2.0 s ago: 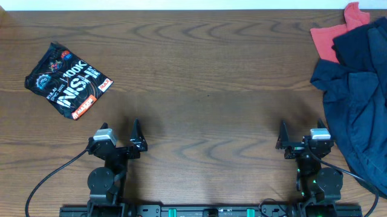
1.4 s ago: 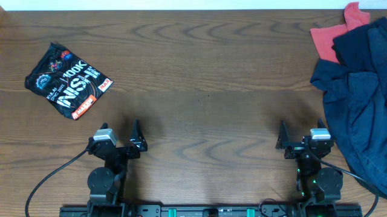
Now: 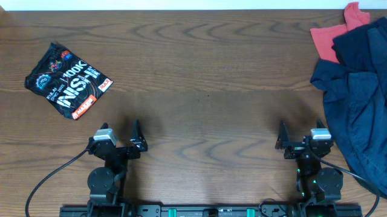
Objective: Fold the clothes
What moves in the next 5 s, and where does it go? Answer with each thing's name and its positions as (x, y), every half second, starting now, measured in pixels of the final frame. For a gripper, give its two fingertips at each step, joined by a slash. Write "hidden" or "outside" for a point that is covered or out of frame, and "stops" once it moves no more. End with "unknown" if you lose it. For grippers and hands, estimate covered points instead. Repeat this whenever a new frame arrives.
robot's left gripper: (107, 123)/(137, 121) (108, 119)/(139, 115) (114, 117)/(144, 112) stops
robot's right gripper: (282, 121)/(316, 120) (295, 108)/(333, 109) (292, 71)/(327, 72) (345, 79)/(371, 92) (350, 84)/(363, 92) (363, 87)/(363, 87) (352, 68)/(369, 77) (357, 81)/(358, 81) (369, 77)/(369, 77) (332, 71)/(341, 72) (336, 81)/(353, 87)

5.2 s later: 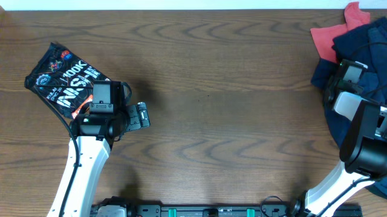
large dark blue garment: (363, 133) (363, 133) (363, 133) (363, 133) (363, 133) (363, 133) (364, 132) (364, 128) (354, 121) stops
robot's right gripper: (341, 84)/(357, 91) (348, 82)/(364, 91) (359, 83)/(359, 83) (371, 72)/(371, 72) (355, 68)/(369, 76) (354, 76)/(370, 85) (370, 84)/(370, 84) (357, 66)/(365, 70) (339, 111)/(358, 118) (347, 127)/(363, 134) (354, 136)/(354, 136)

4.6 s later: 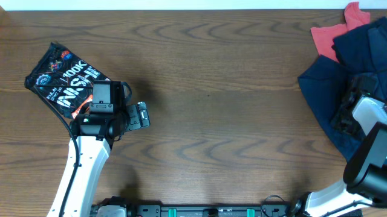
navy blue shorts: (353, 105) (353, 105) (353, 105) (353, 105) (353, 105) (350, 95) (305, 96) (300, 98) (300, 98) (276, 92) (248, 86)
robot's left gripper: (116, 119)/(145, 113) (116, 119)/(145, 113) (116, 119)/(145, 113) (116, 119)/(145, 113) (116, 119)/(145, 113) (116, 119)/(145, 113) (116, 115)/(146, 109) (163, 106)/(188, 105) (222, 139)/(244, 133) (256, 147)/(256, 147) (152, 74)/(157, 68)
robot's right gripper: (347, 131)/(361, 138) (357, 134)/(357, 134) (358, 127)/(363, 130) (349, 127)/(359, 132) (353, 130)/(353, 130) (307, 90)/(307, 90) (208, 83)/(221, 77) (296, 71)/(324, 74) (332, 83)/(362, 92) (331, 85)/(362, 95) (330, 86)/(362, 96)

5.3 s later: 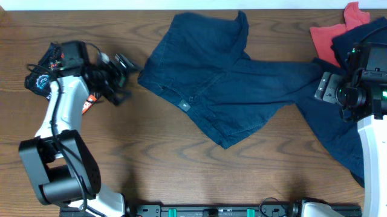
navy blue shorts: (221, 80) (221, 80) (214, 82) (203, 86) (196, 88) (196, 88) (196, 89) (194, 91) (192, 94) (193, 98) (203, 101)
robot's left gripper: (131, 91)/(143, 69) (194, 131)/(215, 120) (218, 140)/(219, 140) (138, 136)/(147, 124) (145, 136)/(156, 124) (156, 155)/(176, 141) (154, 141)/(159, 137) (154, 146)/(155, 146) (154, 147)/(155, 147) (153, 155)/(153, 155) (169, 152)/(170, 152)
robot's right gripper: (325, 86)/(359, 96) (316, 91)/(346, 99) (316, 92)/(346, 99) (309, 103)/(324, 105) (299, 107)/(299, 107) (340, 111)/(342, 112) (333, 86)/(346, 91) (301, 127)/(312, 136) (273, 141)/(289, 161) (282, 141)/(282, 141) (327, 109)/(327, 109)

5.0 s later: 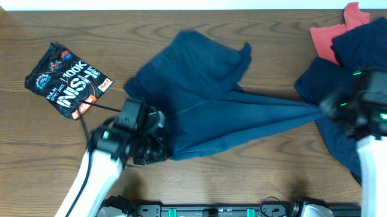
navy blue shorts: (203, 101) (203, 105) (203, 110) (202, 105) (219, 81) (230, 66) (222, 71) (209, 63) (198, 64) (192, 77) (187, 87)
robot's left gripper: (171, 152)/(172, 152) (151, 130)/(151, 130) (133, 104)/(133, 104) (133, 106)/(133, 106) (117, 46)/(118, 46) (113, 55)/(114, 55) outside outside (141, 104)/(142, 104) (140, 127)/(140, 127) (140, 126)/(140, 126)
robot's right gripper: (332, 107)/(332, 107) (332, 63)/(332, 63) (278, 67)/(278, 67) (266, 80)/(266, 80) (352, 22)/(352, 22) outside outside outside (361, 90)/(361, 90) (263, 120)/(284, 129) (245, 140)/(261, 153)

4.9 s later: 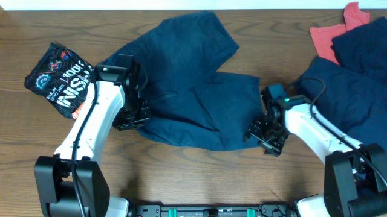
navy blue shorts: (186, 87) (191, 86) (197, 86) (200, 83) (203, 81) (203, 78) (199, 74) (195, 69) (195, 76) (198, 91) (200, 96)
robot's left gripper: (140, 126)/(140, 126) (140, 125)/(140, 125) (155, 132)/(156, 132) (173, 146)/(174, 146) (149, 101)/(149, 101) (129, 62)/(135, 57) (123, 71)/(142, 61) (132, 88)/(140, 84) (134, 115)/(138, 114) (121, 122)/(145, 113) (124, 121)/(149, 111)
robot's right gripper: (245, 141)/(263, 153) (254, 132)/(255, 134) (292, 137)/(292, 137) (329, 107)/(329, 107) (290, 51)/(290, 51) (250, 16)/(253, 17) (243, 48)/(267, 55) (241, 70)/(255, 73) (259, 95)/(260, 95) (278, 94)/(290, 98) (275, 80)/(294, 84)

